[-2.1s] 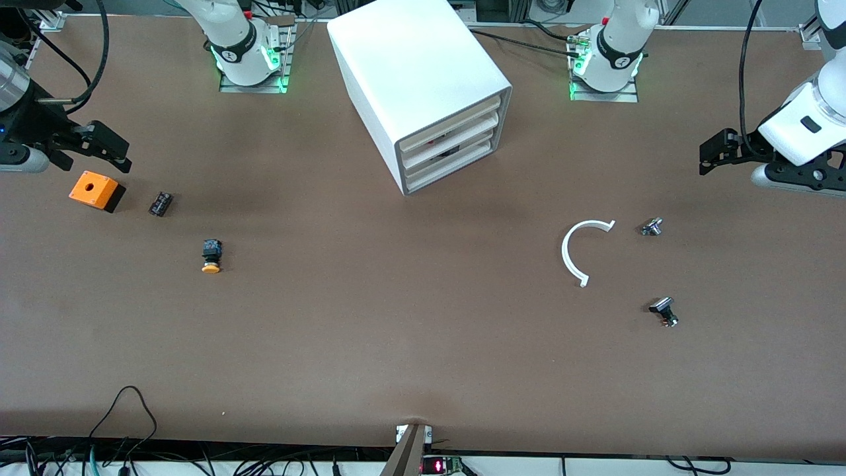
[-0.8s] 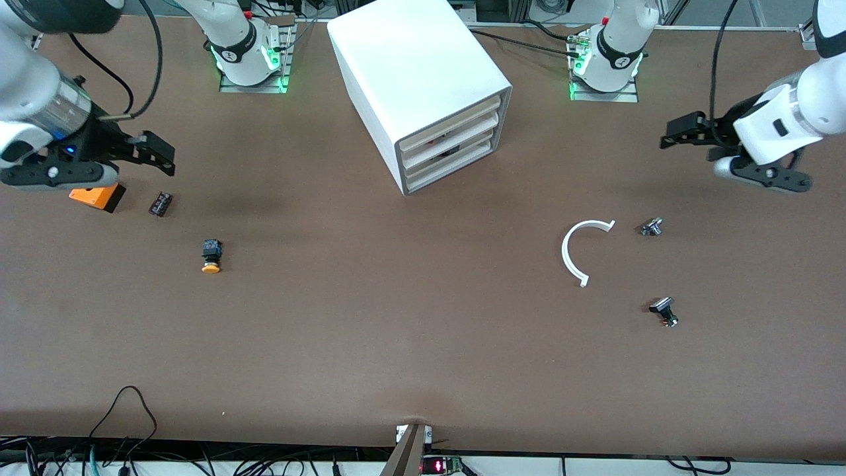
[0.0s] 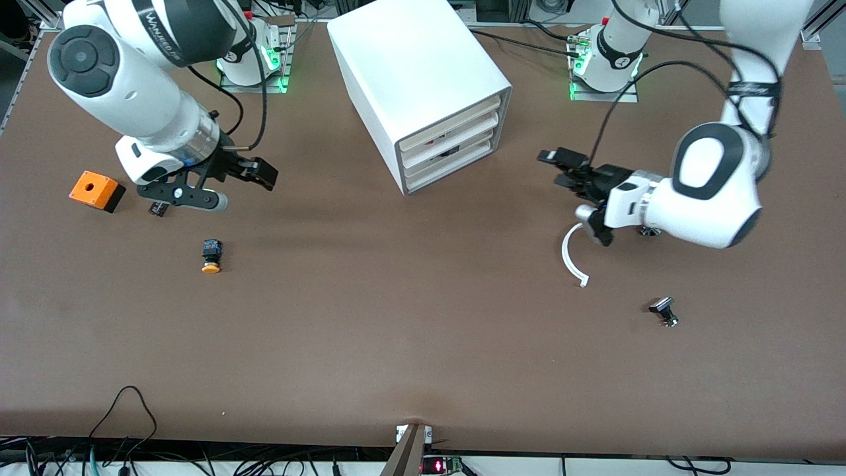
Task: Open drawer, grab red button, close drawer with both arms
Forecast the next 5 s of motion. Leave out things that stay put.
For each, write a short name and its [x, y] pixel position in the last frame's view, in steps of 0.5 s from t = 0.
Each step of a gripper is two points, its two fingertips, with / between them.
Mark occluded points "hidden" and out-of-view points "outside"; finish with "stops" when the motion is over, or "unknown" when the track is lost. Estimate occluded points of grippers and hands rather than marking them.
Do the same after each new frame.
white drawer: [430, 112] [430, 112] [430, 112] [430, 112] [430, 112] [442, 129] [464, 157] [471, 167] stops
robot's left gripper: [540, 155]/[554, 177] [499, 150]/[506, 174] [485, 141]/[487, 161] [472, 132]/[473, 147] [463, 128]/[464, 134] [467, 135]/[468, 139] [498, 176]/[498, 180] [510, 192]/[510, 203] [532, 183]/[537, 202] [549, 178]/[568, 190] [586, 188]/[619, 190]
robot's right gripper: [224, 178]/[268, 186] [275, 171]/[317, 187] [336, 170]/[375, 189] [377, 164]/[411, 188] [389, 175]/[423, 199] [393, 179]/[427, 202] [401, 180]/[436, 203] [434, 183]/[470, 203] [457, 181]/[490, 201] [467, 187]/[498, 207] [475, 178]/[504, 197]

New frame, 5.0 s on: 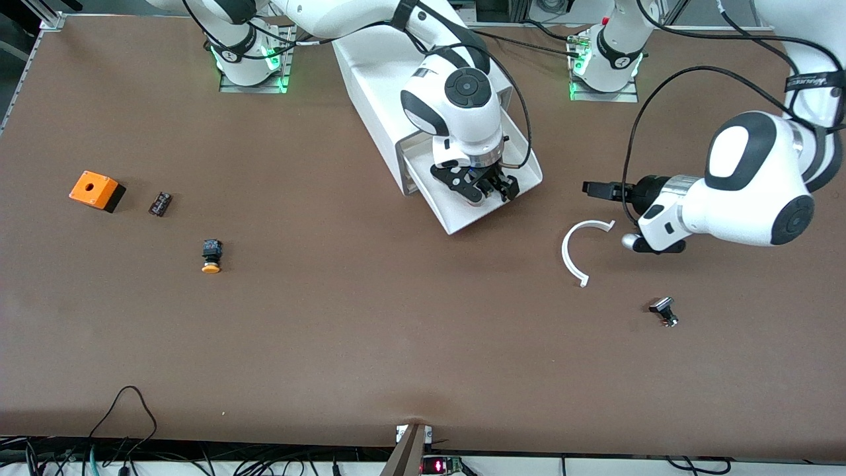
white drawer: [471, 168] [471, 168] [471, 168] [471, 168] [471, 168] [468, 164] [465, 161] [456, 148] [441, 128] [432, 116] [430, 112]
red push button: [481, 189] [481, 189] [475, 189] [417, 208] [310, 255] [286, 254] [261, 253] [247, 254] stops
robot's left gripper: [584, 186]/[616, 189] [593, 184]/[637, 179] [617, 215]/[661, 209] [600, 242]/[641, 232] [554, 262]/[588, 246] [500, 239]/[529, 222] [487, 222]/[515, 204] [473, 195]/[503, 179] [458, 177]/[489, 162] [450, 166]/[482, 153] [442, 156]/[474, 144]
robot's right gripper: [475, 179]/[504, 198] [484, 182]/[498, 190] [471, 187]/[485, 196] [403, 207]/[421, 212] [301, 249]/[320, 247] [254, 260]/[271, 256] [246, 251]/[261, 248] [239, 246]/[254, 243] [213, 257]/[249, 251] [171, 249]/[215, 241] [124, 201]/[175, 195]

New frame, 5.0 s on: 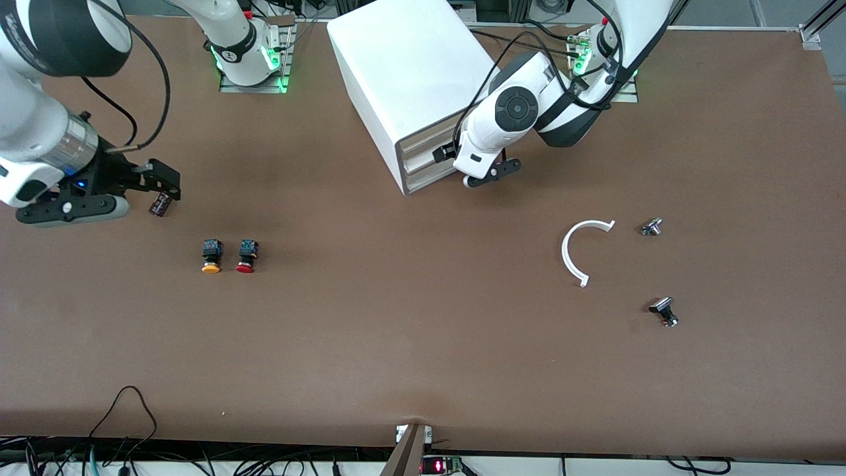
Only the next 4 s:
robot's left gripper: [442, 157]/[474, 144] [442, 156]/[474, 144] [442, 156]/[474, 143] [461, 166]/[494, 151] [534, 189]/[575, 183] [618, 194]/[668, 201] [691, 180]/[745, 187] [707, 174]/[760, 175] [704, 171]/[758, 173]
robot's right gripper: [127, 203]/[177, 197] [97, 170]/[154, 165] [87, 155]/[144, 157] [82, 150]/[138, 154] [75, 141]/[130, 147] [76, 140]/[130, 146] [74, 140]/[128, 146] [65, 140]/[120, 144] [57, 140]/[113, 143]

